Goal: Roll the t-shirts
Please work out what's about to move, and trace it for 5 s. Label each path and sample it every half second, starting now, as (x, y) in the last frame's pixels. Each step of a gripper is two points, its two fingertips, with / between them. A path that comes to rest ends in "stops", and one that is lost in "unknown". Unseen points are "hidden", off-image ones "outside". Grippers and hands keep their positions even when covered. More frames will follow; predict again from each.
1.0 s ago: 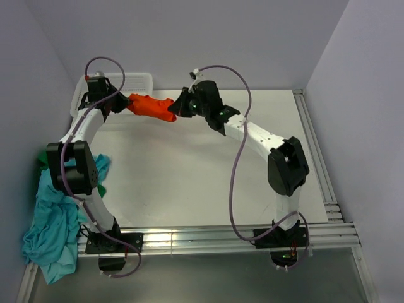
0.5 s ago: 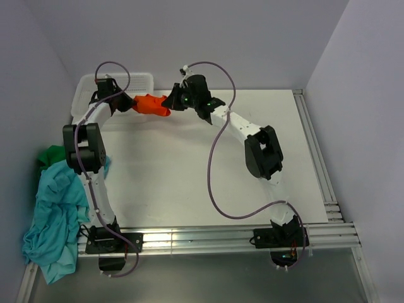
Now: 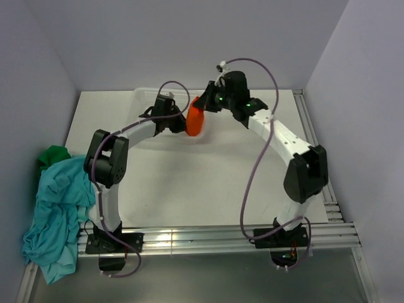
rolled orange t-shirt: (194, 118) (193, 129) (182, 134) (180, 137) stops
white plastic basket: (169, 114) (184, 123) stops
robot's left gripper: (189, 127)/(190, 126) (171, 116)/(172, 116) (158, 119)/(159, 119) (158, 130)/(159, 129) (157, 134)/(158, 134) (152, 131)/(161, 128) (157, 123)/(161, 122) (163, 131)/(164, 130) (160, 125)/(168, 123) (163, 122)/(173, 118) (185, 153)/(194, 151)
robot's right gripper: (194, 104)/(194, 104) (211, 135)/(211, 135) (203, 139)/(203, 139) (200, 141)/(200, 141) (200, 144)/(201, 144) (199, 141)/(205, 141) (193, 135)/(197, 135) (194, 143)/(196, 143) (194, 129)/(200, 129) (223, 126)/(228, 127) (238, 134)/(242, 136)

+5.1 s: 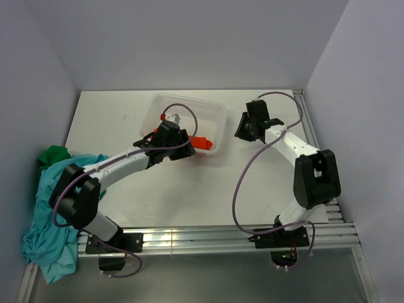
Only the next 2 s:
rolled orange t-shirt: (181, 139) (176, 125) (163, 107) stops
white plastic basket: (183, 124) (176, 111) (163, 97) stops
robot's left gripper: (186, 154)/(194, 152) (171, 136)/(179, 132) (161, 125)/(172, 120) (145, 144)/(161, 138) (140, 165)/(155, 161)
robot's right gripper: (235, 135)/(239, 137) (212, 118)/(216, 119) (202, 109)/(215, 114) (219, 134)/(236, 135) (239, 151)/(257, 152)

